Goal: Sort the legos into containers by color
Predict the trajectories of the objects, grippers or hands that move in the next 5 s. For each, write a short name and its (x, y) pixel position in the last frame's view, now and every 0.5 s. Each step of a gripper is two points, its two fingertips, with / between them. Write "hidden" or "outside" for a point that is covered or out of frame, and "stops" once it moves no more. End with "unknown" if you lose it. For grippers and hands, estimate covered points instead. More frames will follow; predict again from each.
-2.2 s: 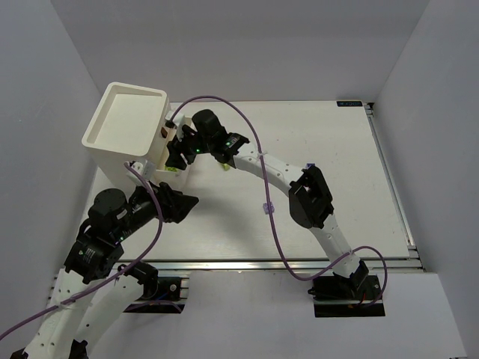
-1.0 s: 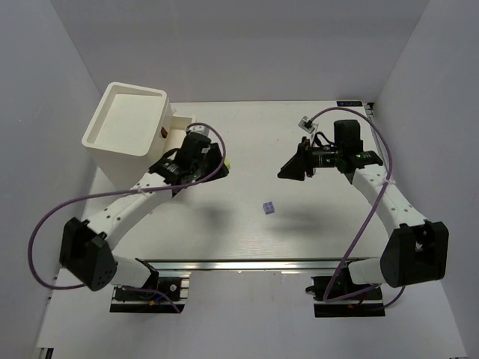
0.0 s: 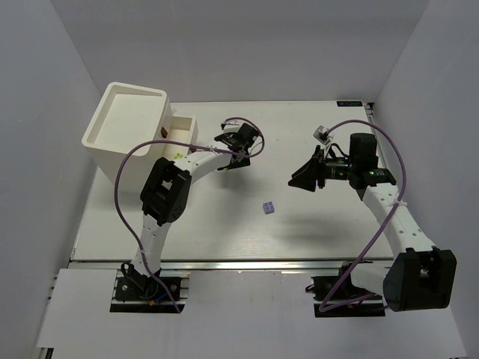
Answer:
lime green lego brick: (224, 162) (224, 162) (222, 163) (227, 162) hidden hidden hidden hidden hidden (166, 151) (162, 152)
robot's left gripper: (222, 166)/(238, 163) (219, 166)/(235, 163) (217, 163)/(225, 161) (224, 161)/(229, 161) (200, 126)/(207, 126) (172, 146)/(179, 147) (168, 149)/(179, 151) (198, 151)/(198, 151) (194, 165)/(194, 165) (186, 167)/(192, 168) (182, 161)/(191, 163)

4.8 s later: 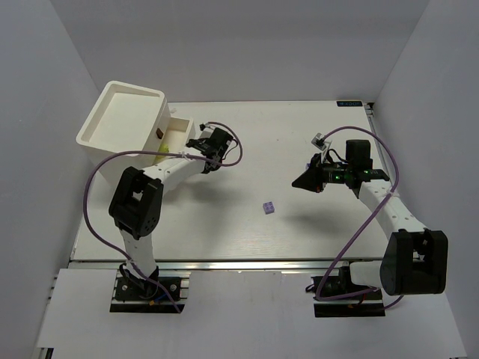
white drawer with brown handle: (171, 147) (167, 146) (156, 144) (147, 143) stops
robot's left gripper: (183, 165)/(192, 167) (181, 153)/(192, 155) (168, 151)/(181, 154) (162, 150)/(173, 153) (162, 149)/(168, 151) (168, 151)/(175, 153) (177, 164)/(177, 164) (173, 170)/(175, 170) (167, 166)/(171, 167) stops

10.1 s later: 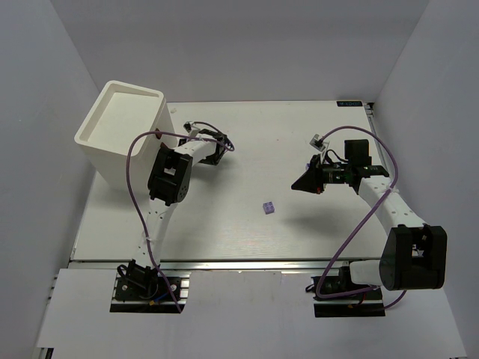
white drawer with brown handle: (151, 157) (154, 158) (164, 160) (172, 162) stops
robot's left gripper: (167, 161)/(167, 161) (172, 163)/(172, 163) (185, 164)/(185, 164) (194, 165)/(194, 165) (200, 167)/(216, 166) (238, 177)/(257, 179) (232, 196)/(252, 201) (213, 205)/(233, 214) (210, 200)/(231, 209) (211, 201)/(230, 210) (222, 196)/(239, 205)
robot's right gripper: (291, 186)/(291, 186) (291, 186)/(291, 186) (291, 186)/(291, 186) (291, 187)/(292, 185) (290, 189)/(294, 183) (301, 176)/(315, 168) (309, 170)/(328, 166) (304, 166)/(323, 163) (305, 168)/(316, 167) (299, 169)/(306, 167) (232, 152)/(235, 146)

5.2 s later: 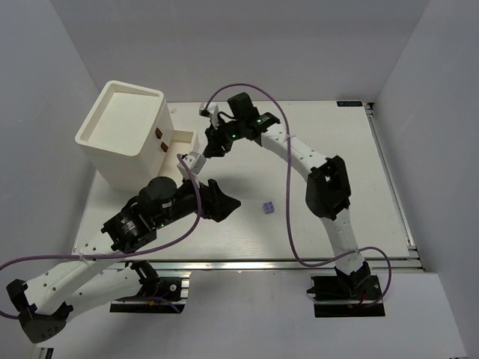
robot's left gripper: (223, 193)/(240, 201) (220, 194)/(236, 201) (217, 197)/(232, 203) (229, 202)/(235, 204) (244, 218)/(261, 220) (262, 213)/(281, 214) (264, 208)/(281, 208) (264, 207)/(277, 207) (260, 203)/(272, 203) (262, 202)/(270, 202) (250, 199)/(259, 198)
robot's right gripper: (205, 156)/(207, 150) (177, 159)/(180, 153) (167, 165)/(175, 154) (203, 160)/(203, 160) (280, 173)/(287, 165) (312, 178)/(312, 178) (319, 176)/(319, 176) stops

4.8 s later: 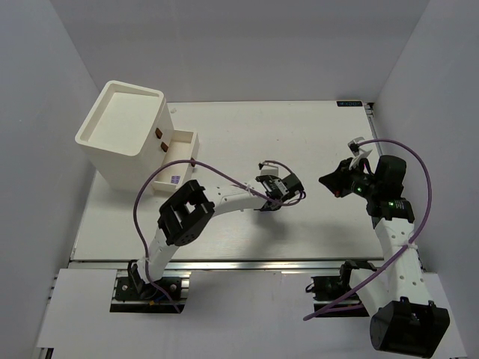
white drawer with brown handle: (175, 162) (175, 162) (175, 162) (175, 162) (175, 162) (175, 162) (171, 162) (160, 159) (154, 157) stops
robot's left gripper: (258, 203)/(267, 203) (215, 177)/(224, 176) (170, 163)/(179, 163) (163, 160)/(177, 162) (198, 155)/(198, 155) (200, 176)/(200, 176) (184, 177)/(193, 179) (171, 169)/(186, 171) (166, 168)/(181, 171) (164, 165)/(179, 168) (178, 162)/(193, 163)
robot's right gripper: (319, 178)/(319, 178) (317, 179)/(317, 179) (316, 181)/(316, 181) (315, 183)/(315, 183) (309, 190)/(309, 190) stops

